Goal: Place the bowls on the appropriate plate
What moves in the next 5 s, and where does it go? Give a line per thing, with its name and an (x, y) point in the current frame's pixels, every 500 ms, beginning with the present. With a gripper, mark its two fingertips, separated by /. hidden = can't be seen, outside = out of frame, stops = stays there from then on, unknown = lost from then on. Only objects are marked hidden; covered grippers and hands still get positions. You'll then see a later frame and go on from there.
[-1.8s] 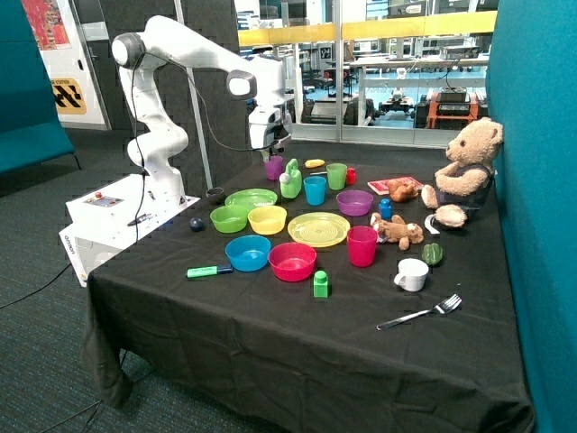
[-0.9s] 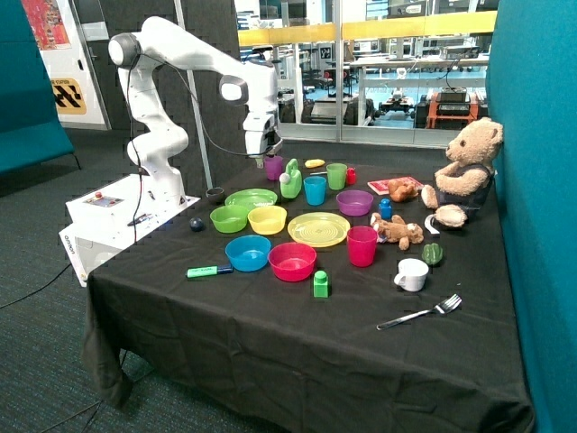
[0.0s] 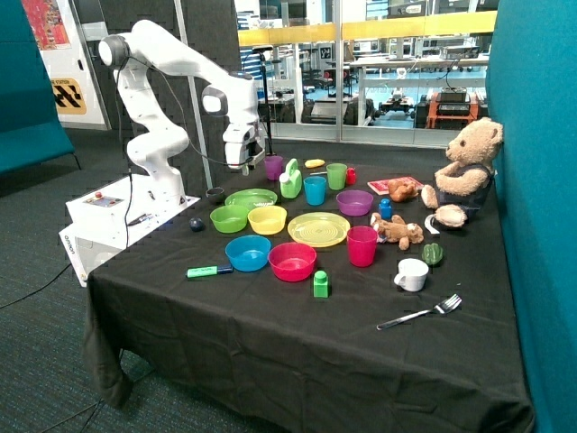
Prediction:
white robot gripper: (245, 175)/(252, 173) (234, 188)/(241, 185) (229, 197)/(235, 194) (229, 202)/(236, 198) (230, 207)/(237, 203) (231, 210)/(238, 207) (232, 213)/(239, 209) (233, 214)/(239, 210) (234, 213)/(238, 211) (234, 211)/(237, 210) (238, 204)/(240, 202)

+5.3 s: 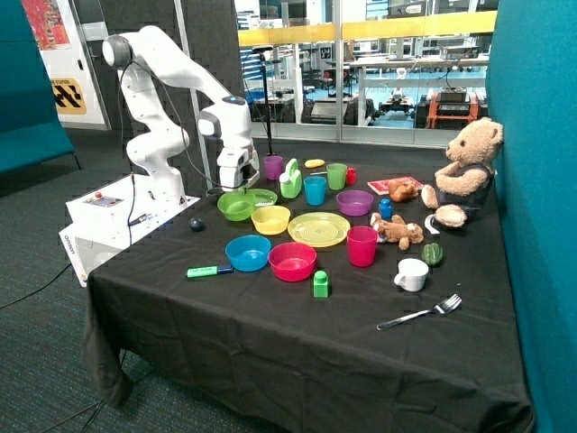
green bowl: (236, 206) (248, 193) (254, 187) (252, 189) (250, 192) (248, 194) (247, 197) stops
white robot gripper: (243, 195)/(245, 193) (252, 184)/(255, 182) (255, 178)/(258, 176) (253, 180)/(256, 179) (251, 183)/(254, 181) (249, 186)/(252, 184) (249, 188)/(252, 186) (249, 189)/(252, 187) (248, 191)/(253, 188) (249, 189)/(254, 185) (251, 186)/(256, 183)

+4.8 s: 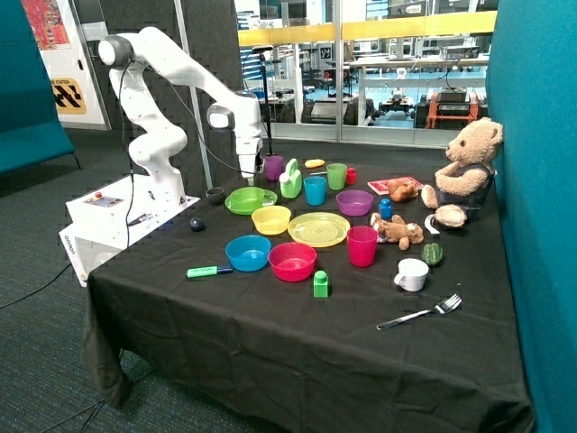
white robot gripper: (251, 186)/(255, 183) (251, 187)/(256, 184) (252, 188)/(257, 185) (256, 193)/(261, 190) (263, 200)/(269, 197) (268, 206)/(273, 204) (271, 211)/(276, 208) (271, 216)/(277, 212) stops

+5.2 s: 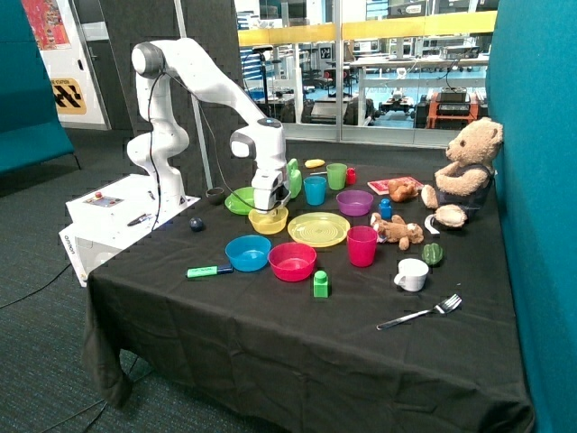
yellow bowl: (269, 219) (270, 214) (273, 207) (283, 206) (293, 205) (303, 205) (308, 211) (314, 216) (318, 222) stops
white robot gripper: (273, 216)/(277, 215) (275, 208)/(279, 207) (278, 200)/(281, 198) (287, 200)/(291, 198) (297, 199)/(301, 197) (307, 198)/(310, 197) (311, 205)/(315, 203) (316, 212)/(319, 210) (319, 218)/(322, 216) (313, 217)/(318, 213) (308, 212)/(313, 208)

